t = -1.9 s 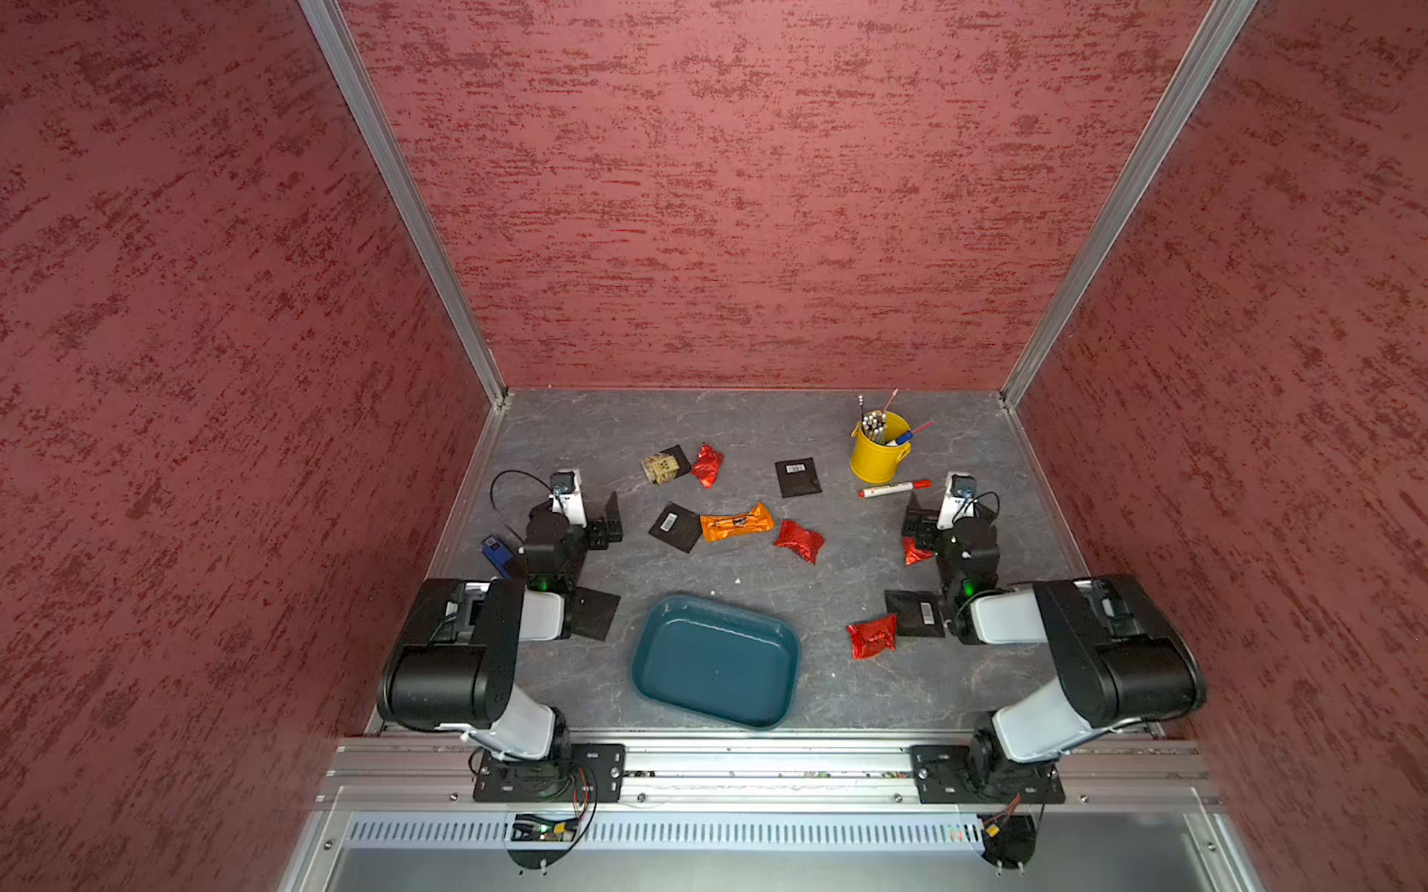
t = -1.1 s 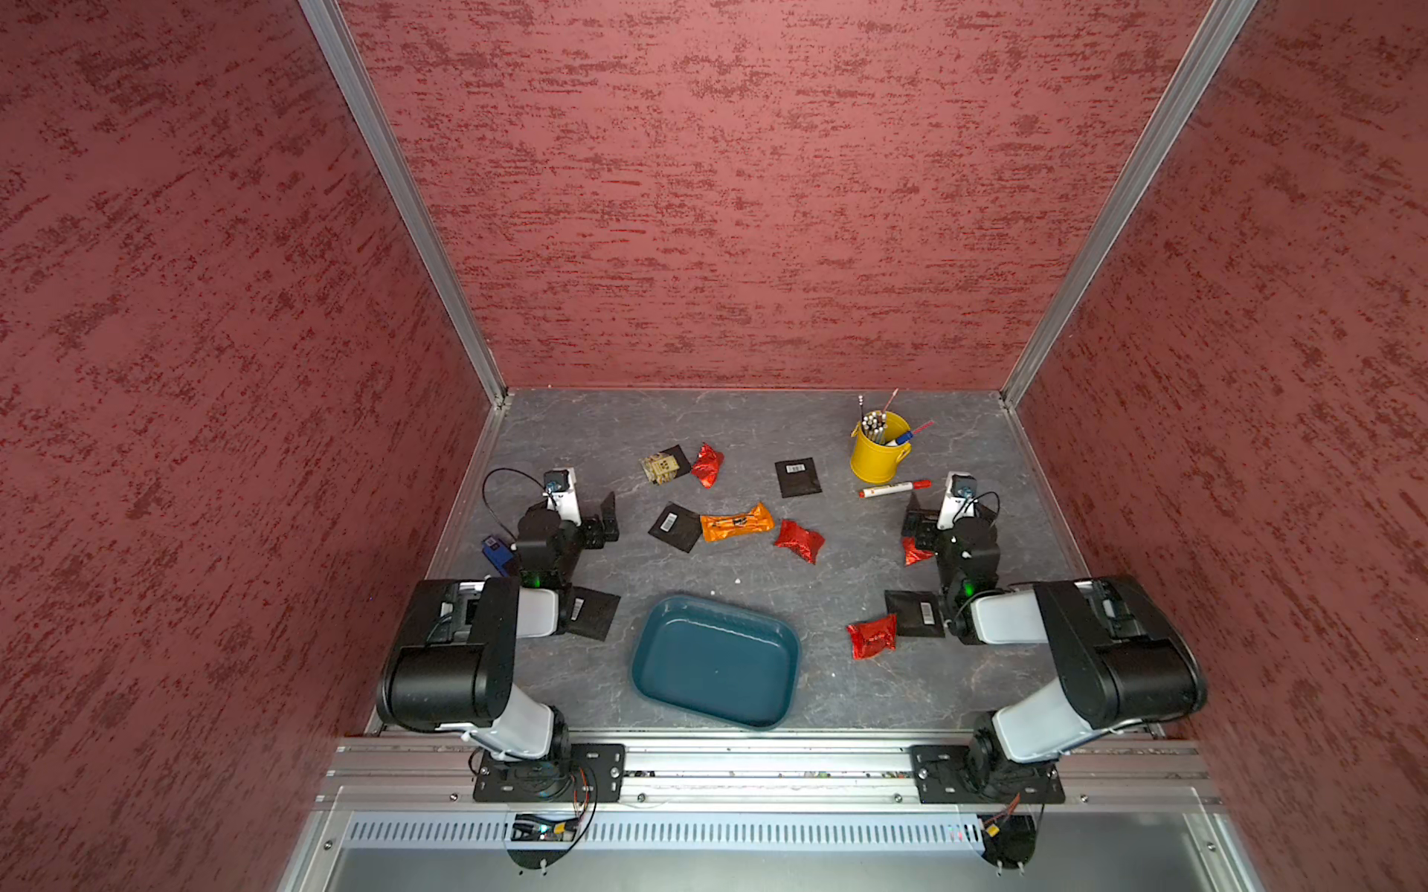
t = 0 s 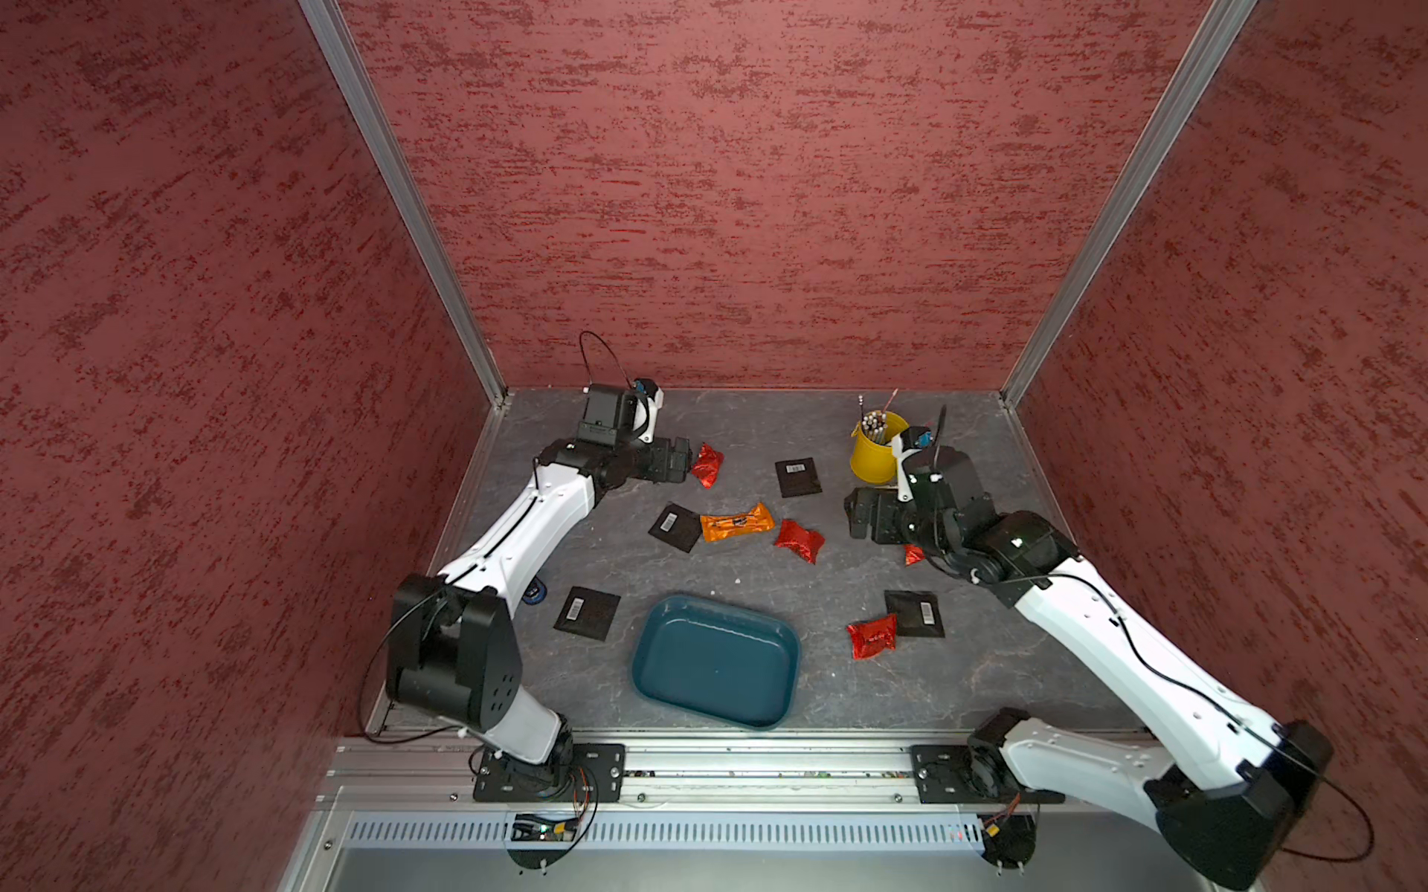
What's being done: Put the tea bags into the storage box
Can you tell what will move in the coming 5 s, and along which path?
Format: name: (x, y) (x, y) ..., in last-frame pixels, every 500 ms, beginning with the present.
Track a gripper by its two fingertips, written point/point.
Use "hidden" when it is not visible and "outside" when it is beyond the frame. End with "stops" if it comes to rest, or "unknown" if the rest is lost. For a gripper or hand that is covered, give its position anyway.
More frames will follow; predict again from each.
red tea bag: (707, 464) (707, 464) (707, 464) (707, 464) (707, 464) (707, 466) (700, 463) (688, 538) (683, 611) (685, 656) (683, 658)
robot's left gripper: (640, 450)/(690, 456) (675, 472)/(719, 475) (685, 460)/(727, 463) (698, 452)/(730, 456) (697, 462)/(724, 466) (703, 463)/(720, 466) (691, 460)/(709, 463) (671, 532)/(691, 535) (669, 603)/(693, 606) (662, 627)/(702, 632) (653, 627)/(703, 633)
robot's right gripper: (845, 502)/(903, 504) (817, 533)/(876, 536) (814, 538)/(873, 540) (809, 540)/(868, 541) (809, 541)/(867, 542) (805, 539)/(863, 540) (805, 542)/(863, 543) (794, 552)/(850, 552) (782, 534)/(834, 529) (776, 543)/(823, 530) (786, 543)/(819, 533)

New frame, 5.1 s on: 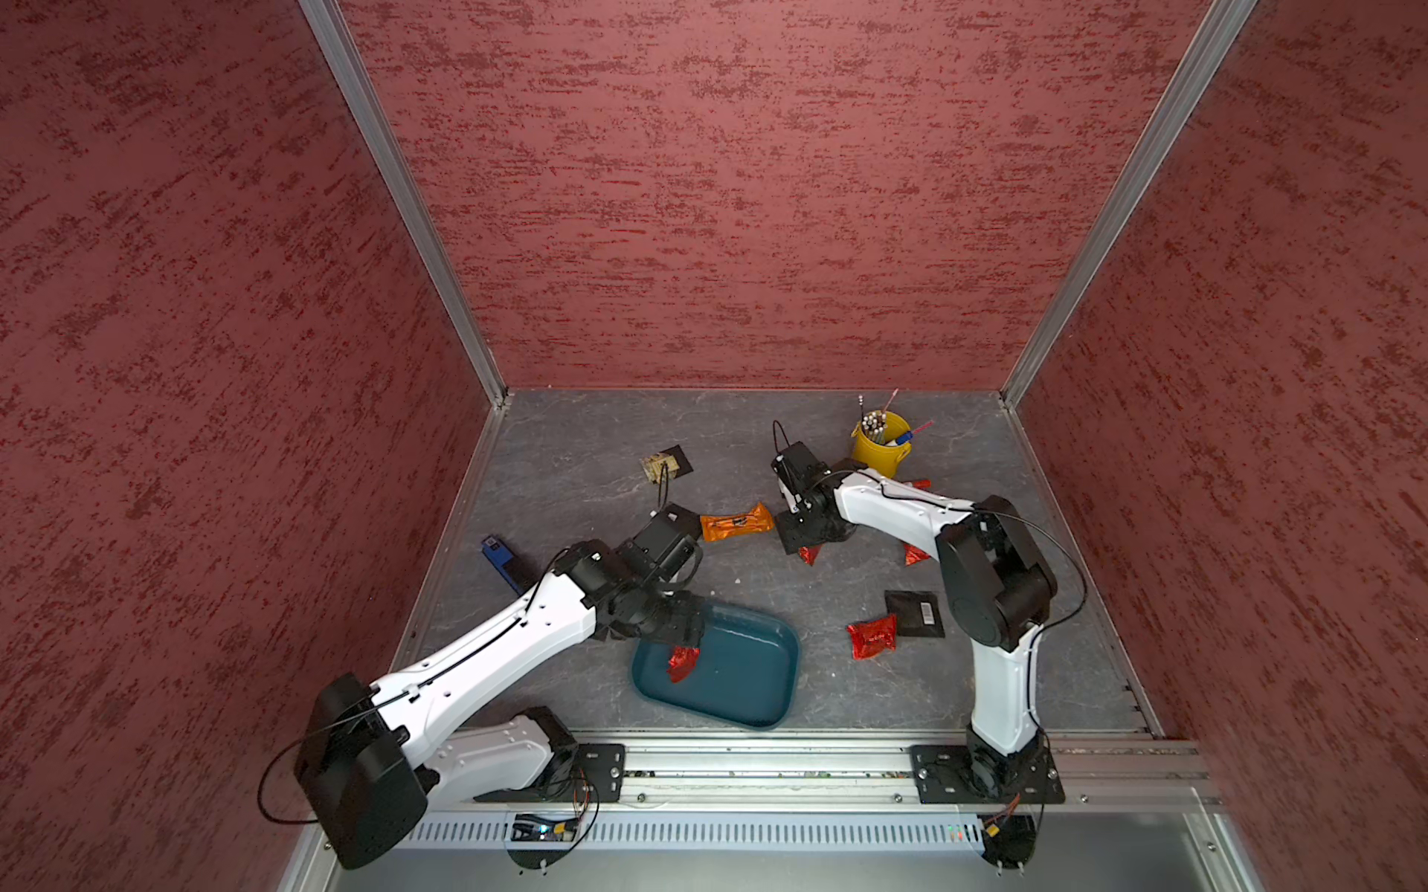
red tea bag: (683, 658) (684, 655) (681, 651) (681, 651) (681, 651) (681, 651) (686, 646) (705, 618) (727, 584) stops
red tea bag: (799, 540) (793, 544) (763, 566) (747, 633) (739, 669) (739, 669) (742, 662) (759, 637) (779, 608) stops
teal storage box: (716, 660) (716, 660) (716, 660) (716, 660) (716, 660) (716, 660) (720, 651) (738, 625) (759, 595) stops
robot's left gripper: (651, 628)/(701, 633) (633, 623)/(686, 625) (623, 620)/(676, 616) (620, 618)/(674, 612) (620, 616)/(674, 608) (619, 608)/(674, 596) (615, 602)/(669, 587) (609, 603)/(663, 586) (583, 603)/(636, 577) (578, 599)/(600, 584) (568, 600)/(569, 599)
robot's right gripper: (788, 543)/(817, 534) (796, 531)/(817, 526) (760, 565)/(783, 557) (740, 633)/(765, 623) (727, 647)/(774, 626) (734, 641)/(782, 607) (749, 621)/(795, 591) (784, 576)/(830, 554) (775, 525)/(825, 504) (647, 572)/(695, 551) (591, 570)/(639, 560)

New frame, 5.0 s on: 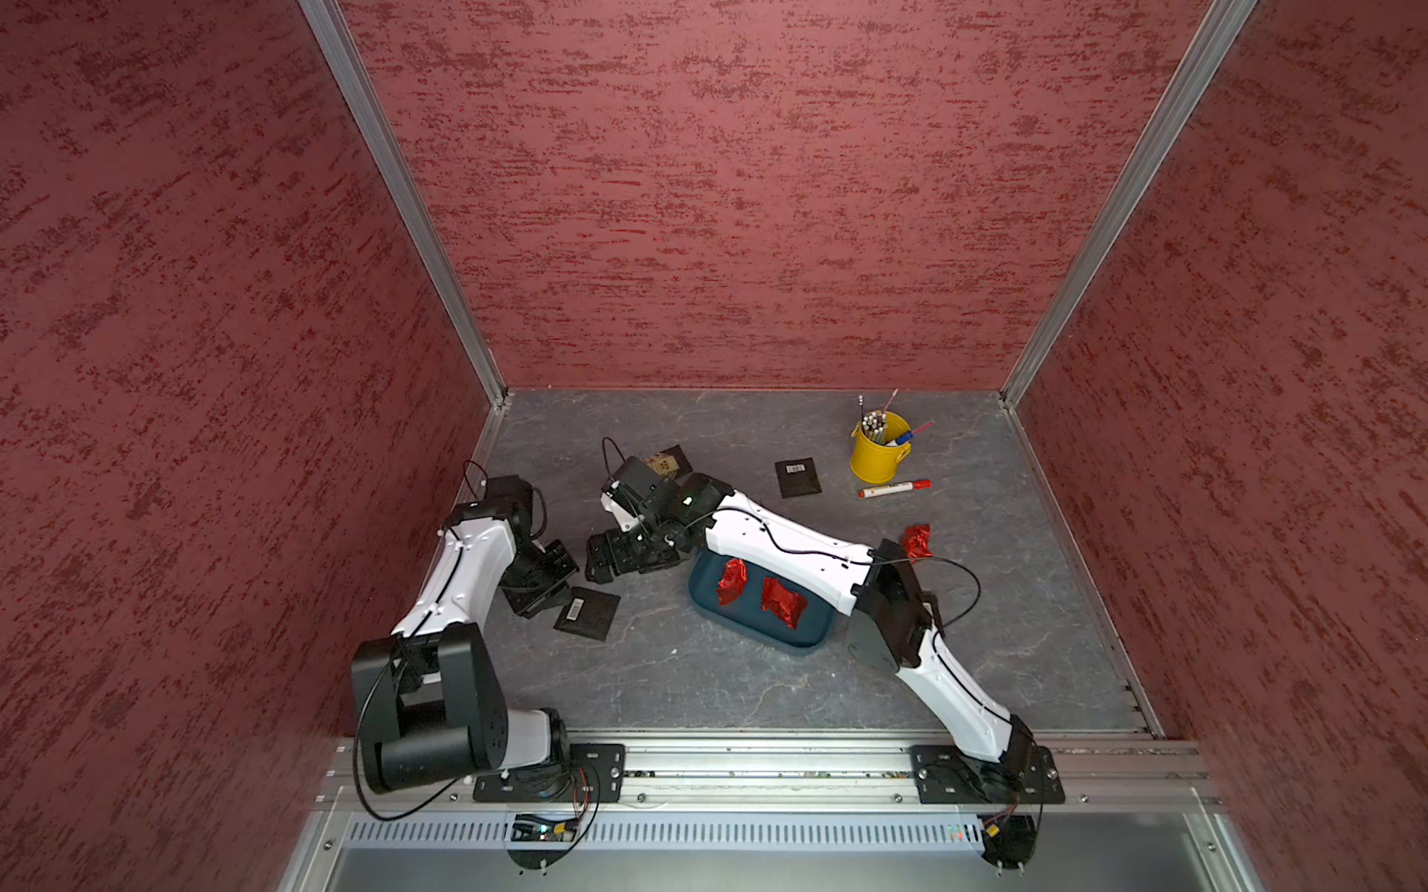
black tea bag with barcode: (587, 613) (587, 613) (587, 613) (587, 613) (590, 612) (591, 609) (591, 607) (593, 604) (591, 604) (602, 562) (718, 555)
robot's left gripper: (568, 600)/(569, 599) (567, 611)/(568, 610) (565, 604)/(566, 603) (571, 610)/(572, 609) (574, 610)/(576, 609) (576, 610)/(577, 609) (577, 610)/(579, 609) (579, 610)/(580, 609) (584, 601)/(585, 600) (559, 523)/(585, 506) (599, 532)/(635, 511)
robot's right gripper: (591, 570)/(639, 560) (601, 550)/(649, 554) (579, 584)/(626, 597) (601, 595)/(643, 613) (594, 593)/(629, 611) (584, 592)/(614, 610) (585, 591)/(609, 606) (594, 586)/(614, 598) (608, 594)/(609, 595) (614, 547)/(614, 547) (744, 543)/(745, 543)

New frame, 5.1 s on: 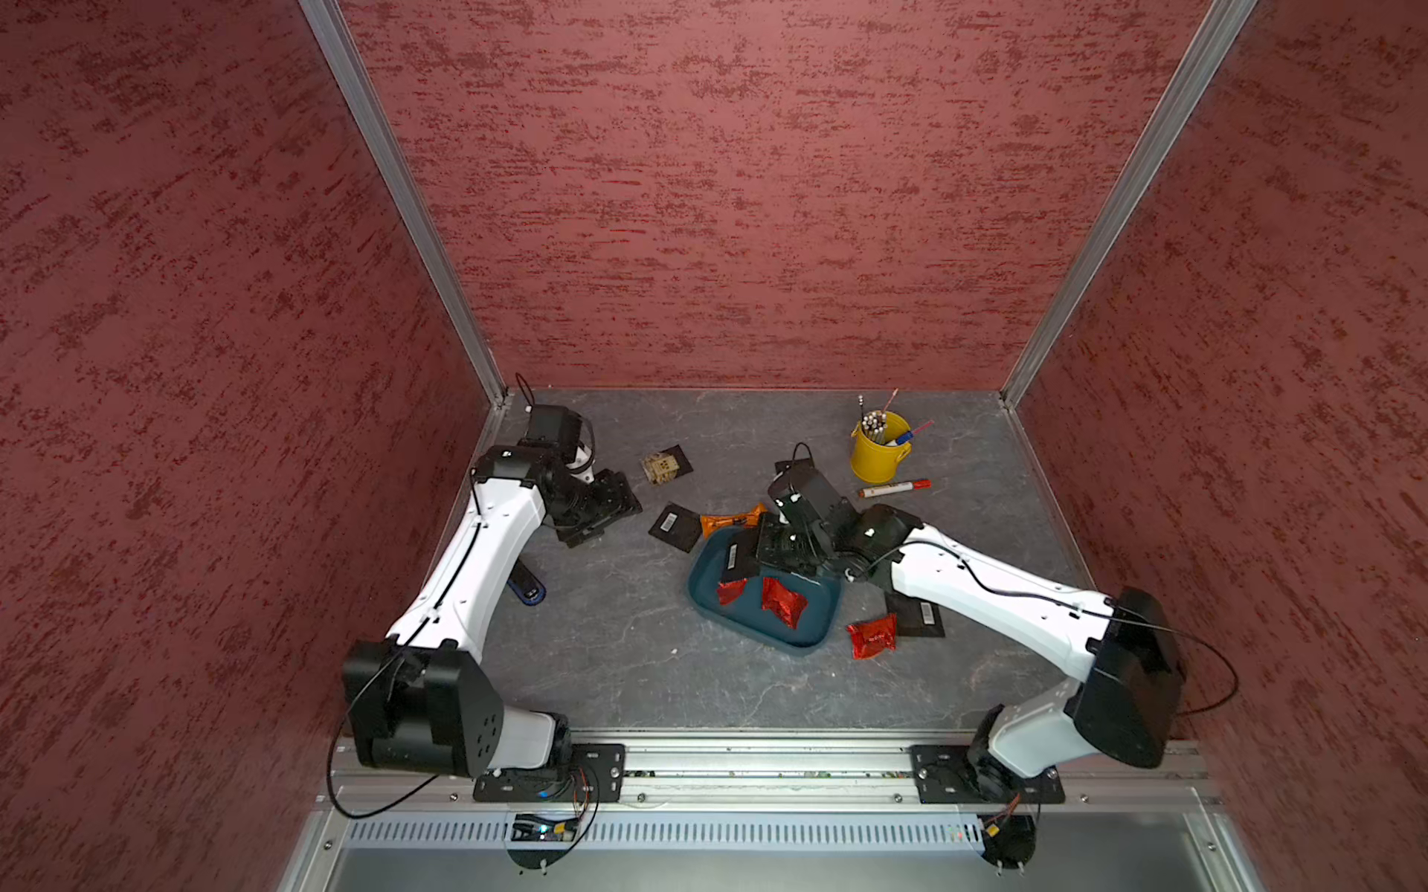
black tea bag with barcode: (741, 553) (756, 576) stops
yellow and black tea bag: (665, 464) (665, 464) (665, 464) (665, 464) (665, 464) (665, 464) (665, 464) (667, 464) (667, 464) (669, 456) (689, 430)
robot's left gripper: (604, 530)/(640, 509) (618, 517)/(653, 498) (626, 504)/(661, 488) (651, 473)/(654, 472) (645, 466)/(646, 466) (649, 456)/(650, 455) (651, 464)/(652, 463) (651, 465)/(652, 464) (652, 465)/(653, 464) (653, 465)/(654, 464) (640, 431)/(641, 430)
robot's right gripper: (748, 547)/(749, 548) (762, 568)/(771, 572) (765, 554)/(806, 567) (735, 494)/(775, 506) (681, 471)/(714, 488) (678, 470)/(704, 492) (679, 460)/(701, 484) (683, 451)/(699, 470) (684, 457)/(692, 468) (687, 462)/(687, 463) (697, 403)/(697, 403)

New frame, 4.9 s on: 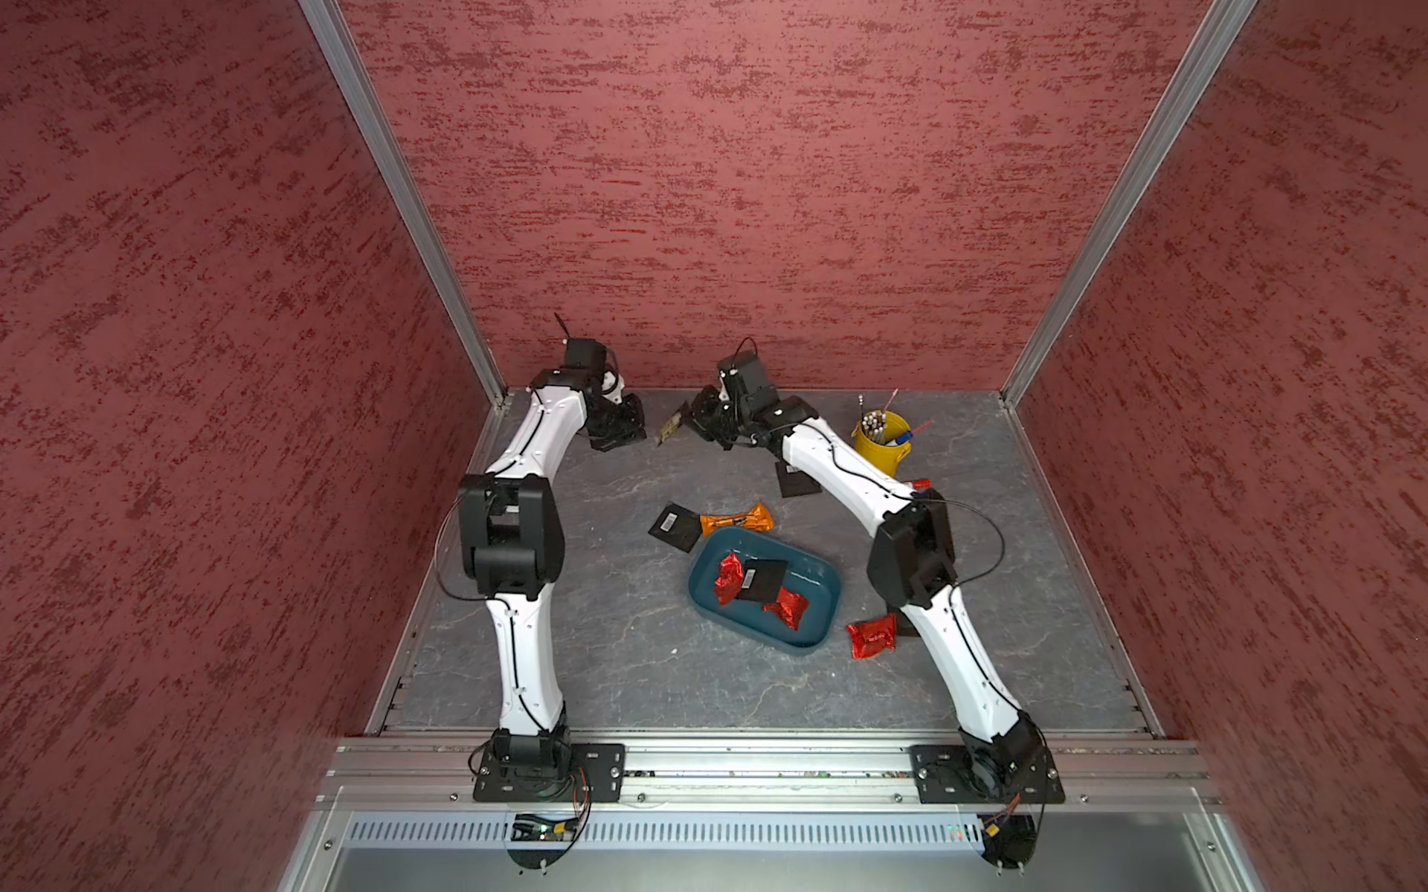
yellow and black tea bag: (674, 424) (736, 486) (761, 557) (768, 580) stops
orange tea bag: (736, 522) (736, 522) (736, 522) (736, 522) (736, 522) (737, 522) (741, 522) (742, 486) (744, 473) (758, 510) (755, 555)
robot's left gripper: (644, 436)/(645, 436) (645, 478)/(647, 478) (650, 504)/(672, 494) (675, 518)/(700, 510) (692, 524)/(710, 518) (704, 523)/(713, 520) (709, 519)/(711, 518) (713, 465)/(715, 464) (712, 452)/(714, 452) (728, 495)/(729, 495) (729, 537)/(730, 537)
robot's right gripper: (688, 414)/(688, 415) (761, 502)/(761, 502) (768, 558)/(774, 562) (773, 557)/(803, 576) (789, 557)/(823, 579) (785, 552)/(820, 573) (788, 550)/(822, 572) (792, 554)/(828, 578) (842, 525)/(889, 553) (896, 529)/(947, 553) (897, 526)/(945, 546)

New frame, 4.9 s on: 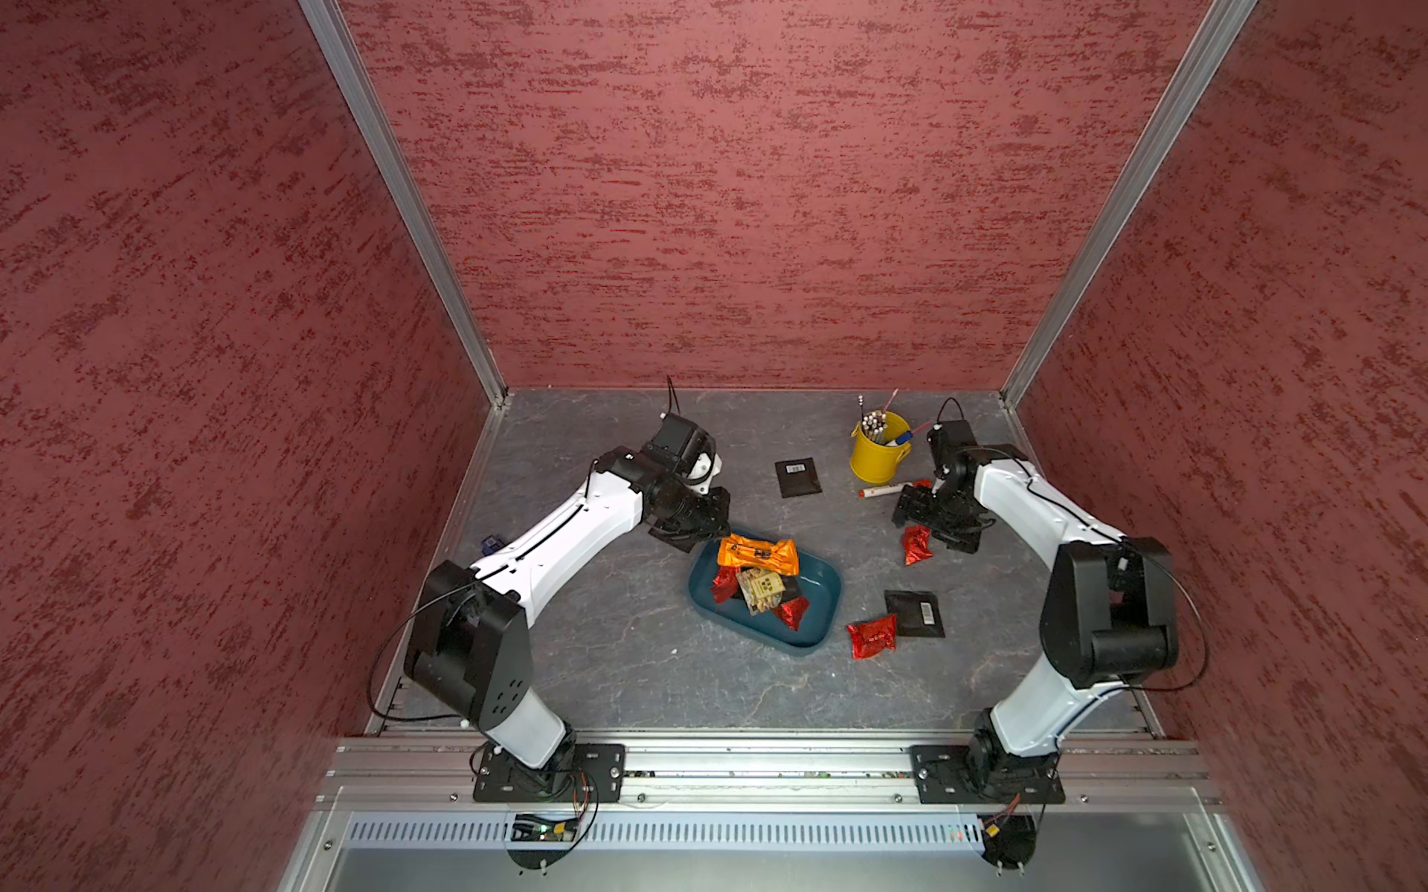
red tea bag: (917, 544) (917, 544) (917, 544) (917, 544) (915, 542) (886, 540) (835, 568) (816, 584) stops
robot's left gripper: (727, 533)/(729, 533) (729, 539)/(744, 538) (721, 538)/(754, 533) (702, 519)/(740, 513) (671, 522)/(709, 512) (654, 529)/(691, 517) (644, 534)/(680, 520) (639, 543)/(671, 530) (655, 531)/(665, 527) (671, 518)/(672, 518) (668, 522)/(670, 522)
robot's right gripper: (899, 524)/(947, 545) (892, 529)/(938, 548) (892, 534)/(933, 552) (895, 542)/(926, 556) (902, 547)/(924, 557) (877, 543)/(900, 552) (810, 575)/(834, 583) (791, 567)/(828, 578) (771, 533)/(808, 542) stops

